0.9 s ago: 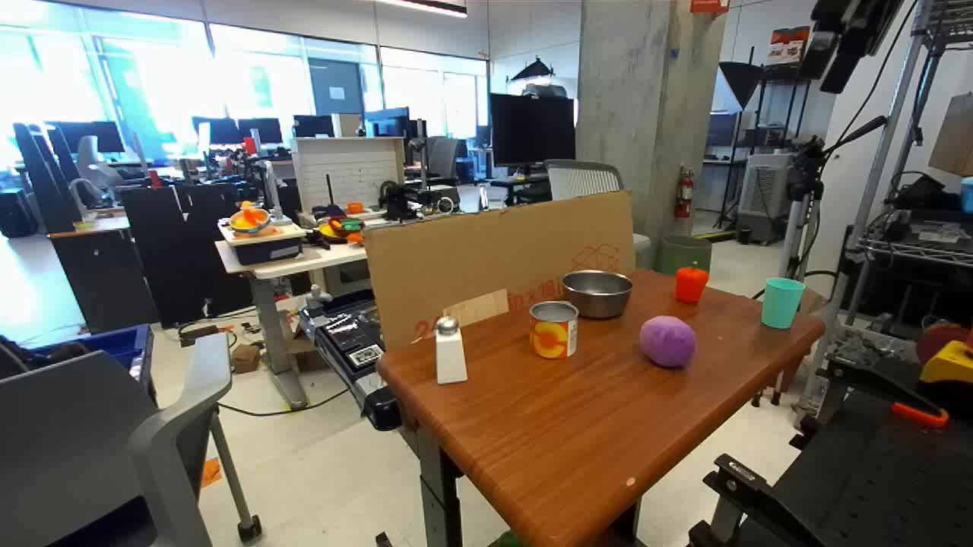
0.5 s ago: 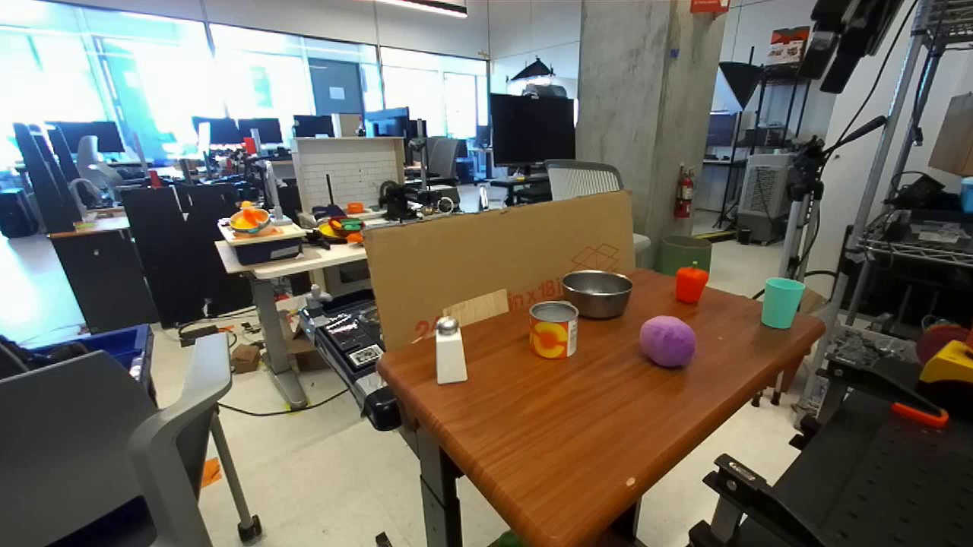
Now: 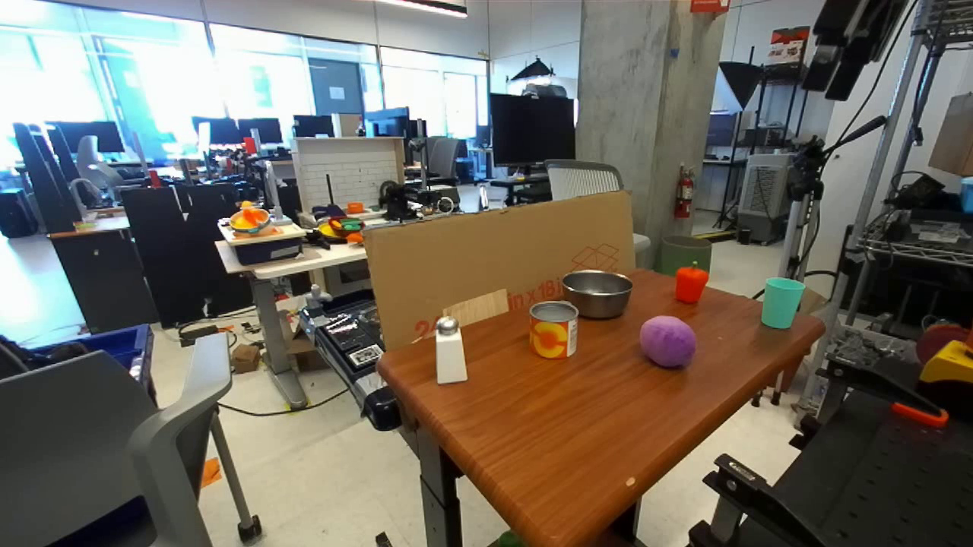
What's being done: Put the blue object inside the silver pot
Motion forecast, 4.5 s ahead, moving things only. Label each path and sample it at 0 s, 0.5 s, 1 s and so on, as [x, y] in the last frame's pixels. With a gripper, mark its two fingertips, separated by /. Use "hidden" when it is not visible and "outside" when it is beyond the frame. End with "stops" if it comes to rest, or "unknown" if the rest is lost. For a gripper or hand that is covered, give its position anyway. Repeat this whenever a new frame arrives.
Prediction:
teal plastic cup: [781, 302] [781, 302] [781, 302] [781, 302] [781, 302] [778, 302] [763, 292] [717, 280] [637, 268] [584, 260]
gripper: [836, 100]/[815, 93] [863, 169]/[841, 178] [843, 236]/[826, 252] [809, 268]/[799, 286] [782, 283]/[774, 301] [777, 304]/[772, 316] [764, 295]/[763, 297] [716, 271]/[716, 272] [601, 246]/[600, 247] [584, 267]/[583, 267]

